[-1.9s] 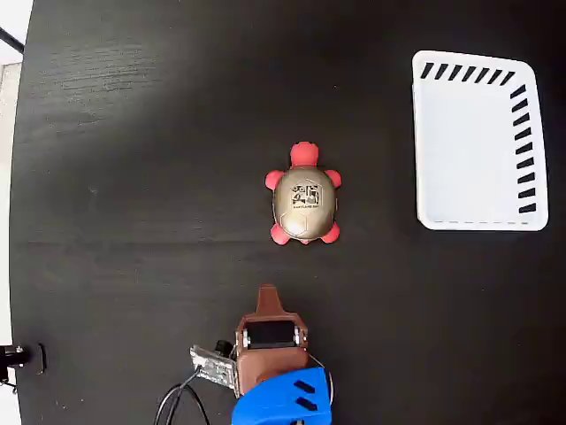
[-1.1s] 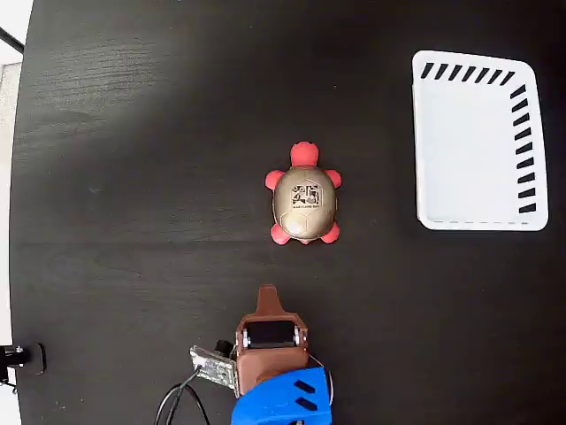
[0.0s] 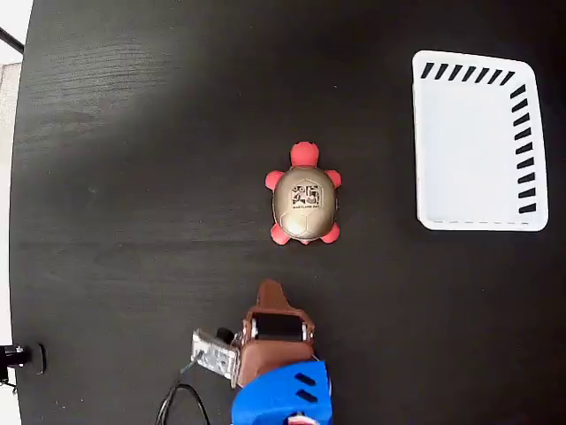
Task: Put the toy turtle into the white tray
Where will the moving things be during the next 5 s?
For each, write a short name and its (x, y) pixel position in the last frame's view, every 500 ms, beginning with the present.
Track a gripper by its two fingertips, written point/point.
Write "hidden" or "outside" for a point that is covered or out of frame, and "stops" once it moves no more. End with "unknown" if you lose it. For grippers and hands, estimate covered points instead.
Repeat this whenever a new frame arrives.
brown robot gripper: (267, 283)/(269, 280) (279, 255)/(283, 251) (288, 211)/(294, 206) (297, 202)/(305, 199) (297, 202)/(308, 198) (280, 210)/(326, 199) (272, 208)/(342, 197) (274, 207)/(357, 198) (275, 208)/(361, 202) (271, 207)/(358, 202) (268, 206)/(354, 202)

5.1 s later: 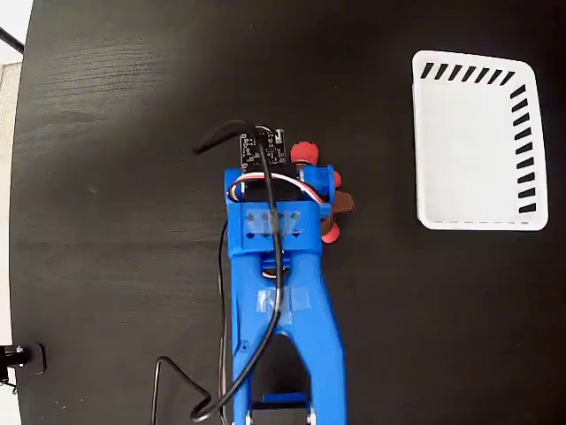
red toy turtle with gold shell: (304, 197) (304, 197) (304, 197) (305, 198) (307, 198) (312, 194) (330, 175) (349, 155) (415, 138) (493, 133) (493, 131)
brown robot gripper: (267, 206)/(353, 202) (269, 207)/(355, 201) (270, 208)/(355, 201) (274, 209)/(348, 198) (278, 209)/(341, 195) (285, 207)/(340, 188) (305, 191)/(361, 163) (324, 176)/(383, 138) (392, 159)/(449, 121) (474, 152)/(525, 123) (473, 148)/(524, 117)

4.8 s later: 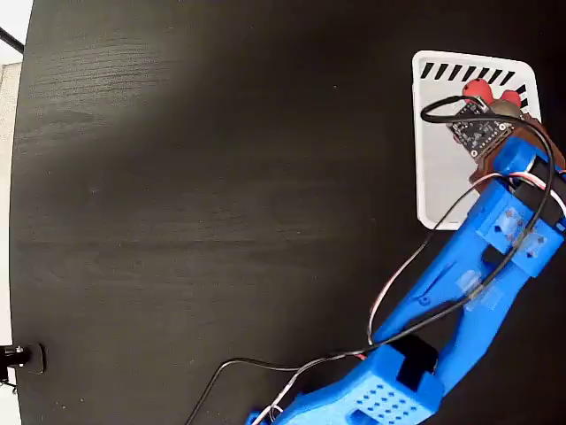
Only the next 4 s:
brown robot gripper: (474, 149)/(524, 120) (472, 148)/(524, 112) (469, 147)/(524, 103) (468, 146)/(518, 103) (461, 130)/(491, 105) (364, 93)/(374, 79) (249, 118)/(251, 111) (263, 235)/(263, 230) (262, 274)/(262, 270)

